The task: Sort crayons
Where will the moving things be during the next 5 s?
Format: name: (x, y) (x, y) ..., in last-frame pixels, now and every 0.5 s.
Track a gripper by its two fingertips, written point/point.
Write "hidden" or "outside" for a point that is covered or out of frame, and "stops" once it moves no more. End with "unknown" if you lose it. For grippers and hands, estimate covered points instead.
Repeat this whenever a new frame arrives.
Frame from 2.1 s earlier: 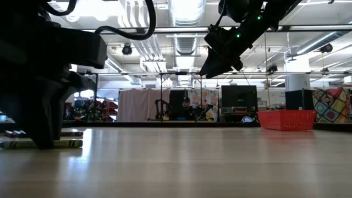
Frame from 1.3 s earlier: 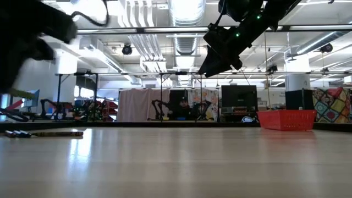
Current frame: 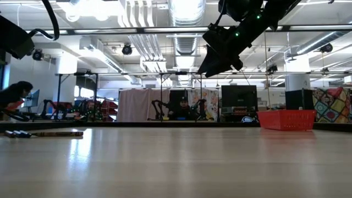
orange crayon: (57, 134) (57, 134) (57, 134) (57, 134) (57, 134) (57, 134) (57, 134) (76, 123) (107, 105) (139, 87) (151, 76)
robot's left gripper: outside outside (5, 68)/outside (70, 71)/(64, 70) (86, 94)/(81, 93) (62, 128)/(57, 130) (56, 137)/(55, 138) (69, 134)/(69, 134) (105, 118)/(105, 118) (140, 88)/(140, 88) (147, 67)/(147, 67)
robot's right gripper: (199, 73)/(205, 76) (199, 73)/(205, 76) (191, 61)/(195, 67) (207, 73)/(210, 73) (218, 99)/(222, 98) (214, 95)/(219, 95) (212, 93)/(217, 94) (200, 86)/(206, 90) (176, 85)/(180, 92) (165, 61)/(169, 70) (160, 46)/(164, 56)

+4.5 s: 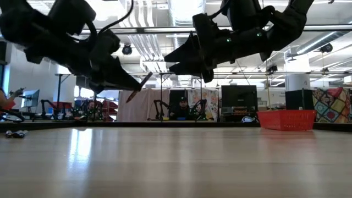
orange crayon: (139, 87) (151, 76) (163, 65) (191, 66) (228, 75) (265, 84) hidden hidden hidden hidden hidden
reddish-brown crayon: (9, 134) (9, 134) (9, 134) (9, 134) (9, 134) (9, 134) (9, 134) (9, 134) (9, 134) (9, 134) (40, 132)
dark purple crayon: (17, 134) (17, 134) (17, 134) (17, 134) (17, 134) (17, 134) (17, 134) (17, 134) (17, 134) (17, 134) (48, 132)
blue crayon: (23, 134) (23, 134) (23, 134) (23, 134) (23, 134) (23, 134) (23, 134) (23, 134) (23, 134) (23, 134) (57, 132)
robot's left gripper: (140, 88)/(140, 88) (147, 67)/(147, 67) (170, 56)/(170, 56) (171, 54)/(171, 52) (157, 81)/(161, 79) (143, 78)/(146, 73) (90, 110)/(93, 110) (36, 118)/(38, 119) outside outside (43, 117)/(41, 120)
robot's right gripper: (165, 61)/(169, 70) (160, 46)/(164, 56) (156, 48)/(158, 55) (156, 50)/(157, 50) (195, 74)/(195, 74) (255, 82)/(256, 82) (254, 91)/(263, 88) (234, 81)/(243, 81) stops

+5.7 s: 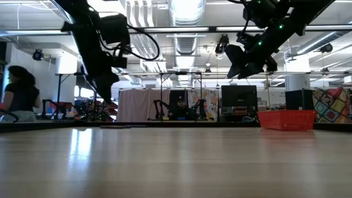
reddish-brown crayon: (112, 127) (121, 126) (123, 126) (123, 126) (123, 126) (123, 126) (119, 125) (134, 120) (166, 89) (177, 63) (179, 50)
dark purple crayon: (120, 127) (126, 127) (125, 127) (125, 127) (125, 127) (125, 127) (124, 127) (137, 127) (151, 130) (166, 133) (182, 136)
robot's left gripper: (106, 101)/(108, 103) (132, 96)/(134, 98) (132, 122)/(133, 124) (127, 118)/(127, 120) (125, 121)/(125, 124) (123, 125)/(123, 128) (120, 130)/(121, 130) (133, 126)/(133, 126) (170, 96)/(170, 96) (183, 60)/(183, 60) (183, 45)/(183, 45)
robot's right gripper: (228, 77)/(238, 78) (229, 77)/(237, 78) (228, 78)/(237, 78) (237, 88)/(246, 87) (237, 89)/(246, 88) (237, 88)/(245, 87) (236, 88)/(245, 88) (229, 85)/(237, 87) (218, 73)/(221, 82) (189, 89)/(192, 99) (170, 55)/(174, 67)

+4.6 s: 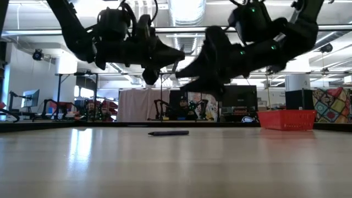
reddish-brown crayon: (178, 58) (179, 48) (179, 45) hidden hidden hidden hidden hidden hidden hidden hidden
dark purple crayon: (169, 133) (185, 136) (202, 139) (215, 142) (226, 145) (237, 147) (239, 147) (239, 147) (239, 147) (240, 146) (242, 145)
robot's left gripper: (183, 57)/(183, 57) (184, 42)/(184, 42) (185, 43)/(185, 41) (185, 46)/(183, 36) (188, 53)/(183, 40) (211, 68)/(208, 59) (227, 73)/(226, 65) (225, 76)/(225, 67) (218, 74)/(218, 65) (185, 55)/(184, 48) (161, 46)/(160, 39)
robot's right gripper: (178, 80)/(182, 91) (170, 55)/(174, 66) (172, 57)/(172, 58) (194, 72)/(194, 72) (325, 67)/(325, 68) outside outside (290, 30)/(297, 33) (230, 79)/(235, 81) (226, 111)/(225, 114) (245, 162)/(237, 162)

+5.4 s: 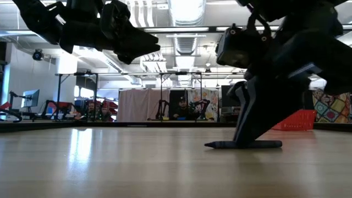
dark purple crayon: (244, 144) (246, 78) (282, 77) hidden hidden hidden hidden hidden hidden hidden hidden
blue crayon: (137, 126) (137, 126) (137, 126) (137, 126) (137, 126) (137, 126) (137, 126) (137, 126) (137, 126) (142, 126) (160, 127)
robot's left gripper: (159, 47)/(157, 41) (159, 49)/(158, 43) (159, 51)/(158, 46) (157, 58)/(157, 53) (144, 68)/(146, 65) (126, 90)/(132, 91) (131, 110)/(143, 108) (128, 125)/(146, 126) (127, 126)/(146, 126) (134, 125)/(152, 127) (156, 114)/(169, 115)
robot's right gripper: (245, 162)/(244, 162) (234, 82)/(234, 82) (278, 75)/(278, 75) (263, 85)/(270, 82) (195, 98)/(201, 97) (169, 95)/(173, 97) (189, 65)/(192, 69) (213, 61)/(216, 65) (213, 64)/(215, 67) stops

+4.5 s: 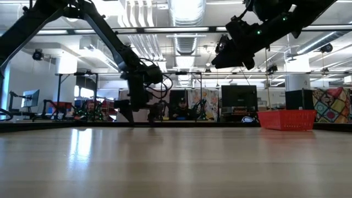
blue crayon: (142, 126) (160, 127) (158, 127) (157, 128) (156, 128) (157, 128) (163, 125) (106, 99) hidden hidden hidden
robot's left gripper: (134, 125)/(152, 127) (156, 114)/(169, 115) (158, 107)/(163, 112) (153, 119)/(154, 121) (149, 128)/(151, 129) (148, 134)/(149, 134) (169, 122)/(169, 122) (118, 105)/(118, 105) outside outside outside
robot's right gripper: (212, 64)/(215, 67) (212, 64)/(215, 67) (212, 65)/(215, 67) (212, 65)/(215, 67) (212, 65)/(215, 67) (213, 65)/(215, 67) (223, 69)/(225, 71) (239, 59)/(240, 61) (238, 57)/(239, 59) (237, 56)/(238, 58) (234, 52)/(237, 56)

